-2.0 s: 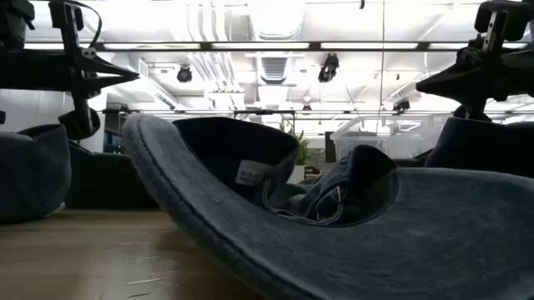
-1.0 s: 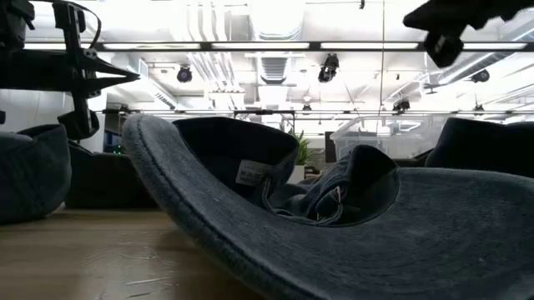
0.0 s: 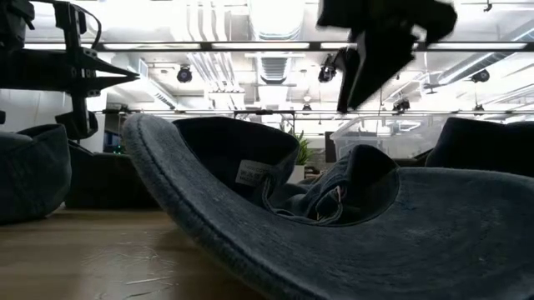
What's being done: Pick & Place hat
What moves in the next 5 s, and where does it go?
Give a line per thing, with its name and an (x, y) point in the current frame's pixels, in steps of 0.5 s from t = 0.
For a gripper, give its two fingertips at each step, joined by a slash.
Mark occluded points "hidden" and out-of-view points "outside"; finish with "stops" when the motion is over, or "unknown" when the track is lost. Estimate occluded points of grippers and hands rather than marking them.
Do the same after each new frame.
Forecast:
olive green cap: (371, 182) (371, 182) (368, 168) (361, 125) (353, 70) (352, 37) (362, 49) (374, 79) (379, 109) (392, 132) (389, 145)
clear plastic bin: (394, 153) (394, 153) (394, 153) (396, 153) (399, 153) (400, 153) (400, 153) (400, 153) (400, 153) (406, 152) (406, 152)
robot's right gripper: (353, 115)/(342, 118) (373, 184)/(359, 179) (365, 178)/(365, 178) (332, 109)/(331, 109) (328, 34)/(329, 34) outside (344, 22)/(344, 22) (351, 57)/(351, 57) (352, 95)/(352, 95) (373, 119)/(373, 119) (374, 135)/(374, 134)

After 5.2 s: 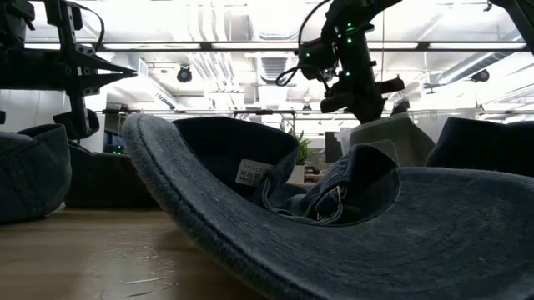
robot's left gripper: (136, 81)/(136, 81) (135, 80)/(135, 80) (135, 80)/(135, 80) (134, 81)/(134, 81) (134, 81)/(134, 81) (134, 81)/(134, 81) (134, 81)/(134, 81) (127, 43)/(127, 43) (101, 5)/(101, 4) (67, 0)/outside outside
robot's right gripper: (371, 136)/(372, 136) (366, 134)/(376, 129) (332, 90)/(345, 87) (283, 46)/(296, 51) (249, 28)/(259, 37) (232, 39)/(240, 49) (236, 39)/(239, 47) (240, 46)/(243, 53) (244, 52)/(247, 60) (247, 51)/(250, 59) (269, 19)/(271, 27)

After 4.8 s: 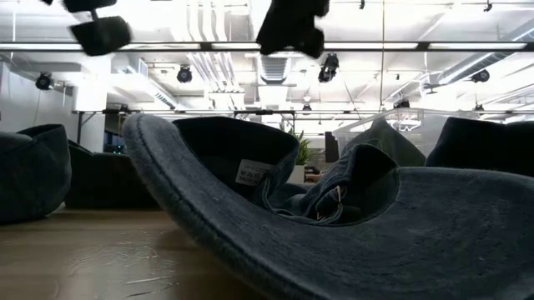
light blue denim cap: (25, 174) (25, 174) (25, 174) (25, 174) (22, 175) (17, 176) (11, 178) hidden (8, 117) (81, 72) (160, 47)
robot's left gripper: outside outside (60, 66)/(28, 49) (30, 40)/outside (13, 93)/outside (7, 114)/outside outside outside outside (118, 27)/(117, 26) (177, 18)/(177, 18)
robot's right gripper: (261, 42)/(263, 50) (296, 4)/(299, 11) outside outside outside outside outside outside outside outside outside

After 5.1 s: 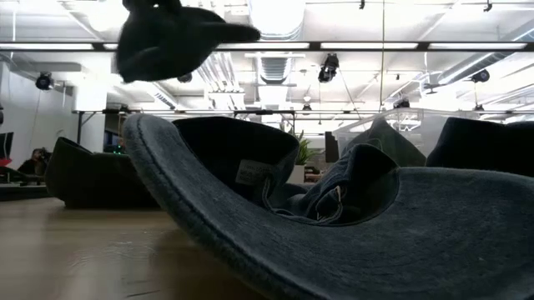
light blue denim cap: (175, 42) (188, 52) (191, 88) (175, 117) (180, 136) (177, 139) (184, 154) stops
robot's left gripper: (180, 14)/(180, 13) (180, 30)/(180, 29) (185, 69)/(185, 69) (178, 91)/(179, 91) (183, 110)/(184, 110) (175, 110)/(176, 111) (181, 128)/(182, 128) (186, 124)/(188, 123) (169, 121)/(177, 121) (176, 79)/(184, 76) (178, 57)/(185, 51)

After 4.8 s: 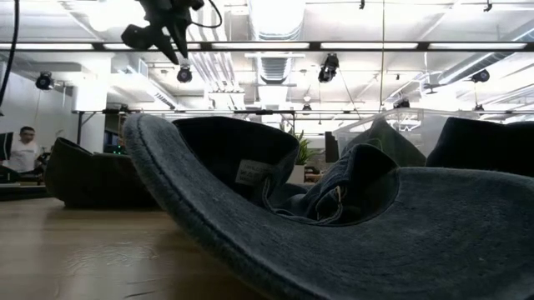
dark blue denim cap: (334, 212) (334, 212) (334, 212) (334, 212) (334, 212) (341, 212) (351, 211) (345, 208) (329, 205) (275, 88) hidden
robot's left gripper: (176, 62)/(184, 57) (182, 51)/(188, 44) (172, 16)/(177, 5) outside (114, 23)/outside (58, 88)/(119, 56) (122, 95)/(191, 42) (187, 153)/(235, 120) (218, 142)/(220, 140) (205, 36)/(206, 35) outside
robot's right gripper: outside outside outside/(355, 2) outside outside outside outside outside outside outside outside

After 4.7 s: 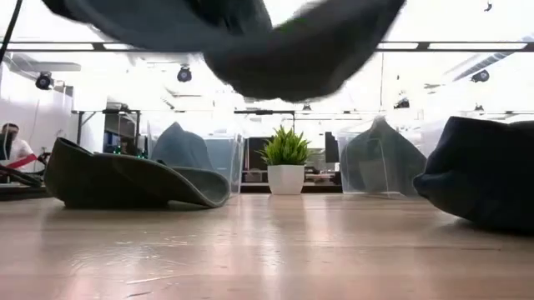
dark blue denim cap: (250, 29) hidden hidden hidden hidden hidden hidden hidden (240, 3) (247, 11) (216, 9)

